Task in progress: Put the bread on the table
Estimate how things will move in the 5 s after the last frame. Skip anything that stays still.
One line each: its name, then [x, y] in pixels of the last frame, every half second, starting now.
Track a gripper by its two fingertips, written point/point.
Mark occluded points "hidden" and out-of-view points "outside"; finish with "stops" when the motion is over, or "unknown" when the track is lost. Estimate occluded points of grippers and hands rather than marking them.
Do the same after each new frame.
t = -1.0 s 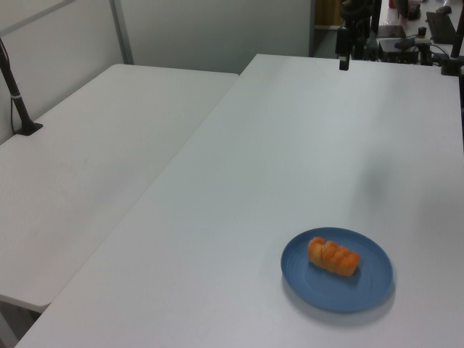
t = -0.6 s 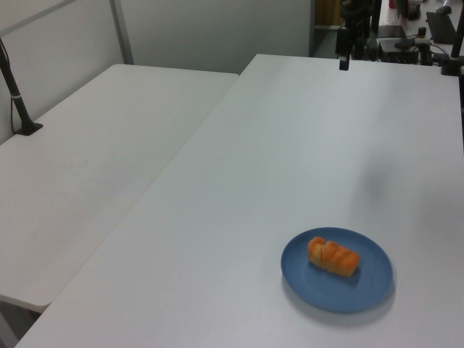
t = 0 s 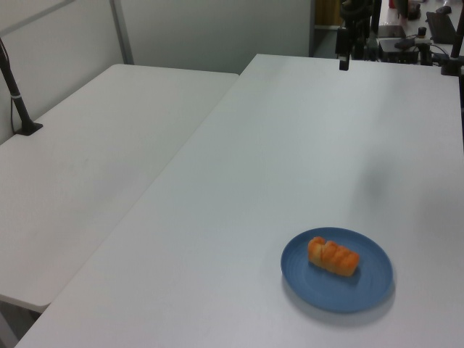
orange bread roll: [334, 257] [334, 257] [334, 257] [334, 257] [334, 257] [334, 257] [334, 257] [331, 258] [326, 229] [316, 171] [312, 112]
gripper: [358, 59]/[344, 70] [354, 62]/[342, 74] [342, 79]/[329, 93] [337, 118]/[326, 135] [328, 180]/[315, 200] [345, 230]/[330, 255] [342, 247]/[326, 273] [334, 262]/[329, 272] [328, 241]/[324, 247] [323, 183]/[320, 188] [314, 116]/[312, 119]

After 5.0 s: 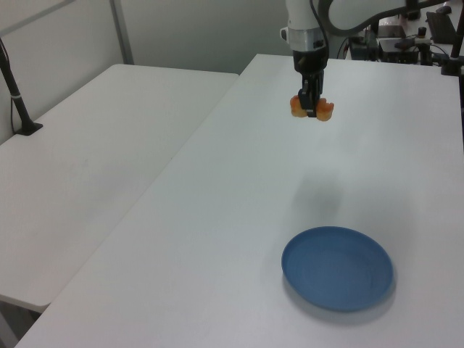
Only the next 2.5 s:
orange bread roll: [312, 108] [301, 120] [298, 134] [295, 142] stops
gripper: [314, 115]/[313, 118] [303, 123]/[301, 126] [300, 138]/[298, 143] [302, 135]/[296, 150] [299, 127]/[292, 145] [314, 90]/[300, 106]

